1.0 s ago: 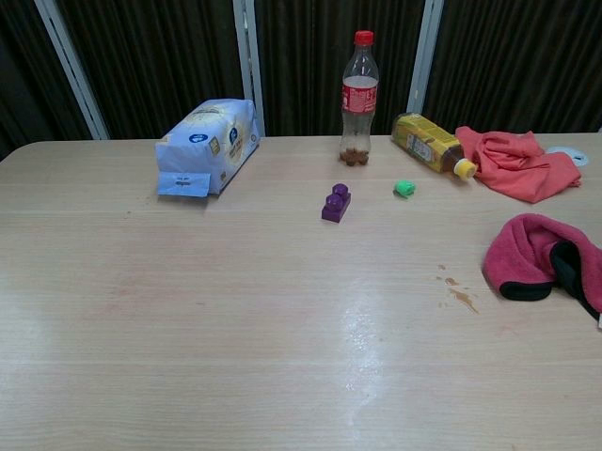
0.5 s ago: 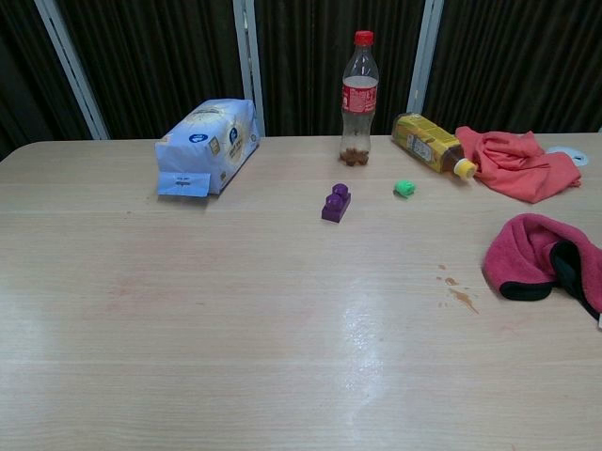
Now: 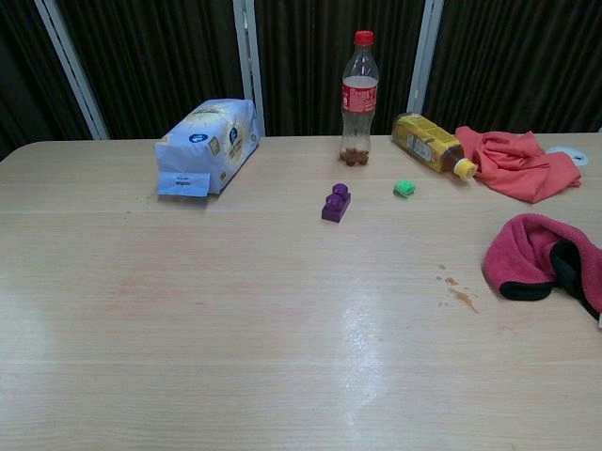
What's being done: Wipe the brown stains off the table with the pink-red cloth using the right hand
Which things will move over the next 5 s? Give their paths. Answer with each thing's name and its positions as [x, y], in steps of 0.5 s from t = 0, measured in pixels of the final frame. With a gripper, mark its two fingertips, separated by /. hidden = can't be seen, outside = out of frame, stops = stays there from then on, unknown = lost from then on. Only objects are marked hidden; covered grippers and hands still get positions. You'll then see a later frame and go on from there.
pink-red cloth with black trim: [547, 260] [547, 260] [547, 260] [547, 260] [550, 263] [529, 270] [444, 281] [464, 290] [537, 282] [518, 300] [447, 330]
right gripper: outside [589, 175]/[600, 258] [562, 189]/[597, 274] [539, 203]/[574, 277] [545, 224]/[563, 261] [505, 210]/[517, 242] [426, 213]/[438, 248] [462, 255]/[472, 288] [544, 246]/[553, 278] [485, 258]/[495, 294] [401, 278]/[411, 317]

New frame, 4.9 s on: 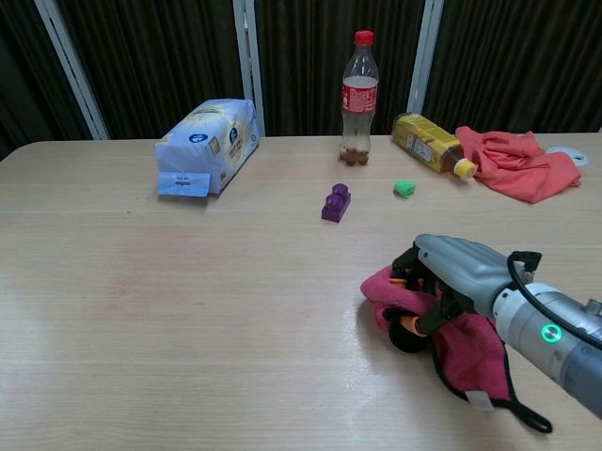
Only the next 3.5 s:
pink-red cloth with black trim: [443, 334] [461, 315] [537, 263] [559, 217] [559, 245] [559, 262] stops
right gripper: [389, 281]/[402, 320] [446, 268]/[451, 302] [546, 204]/[550, 238] [581, 143]/[587, 183] [588, 127]/[596, 189] [597, 119]/[600, 194] outside outside

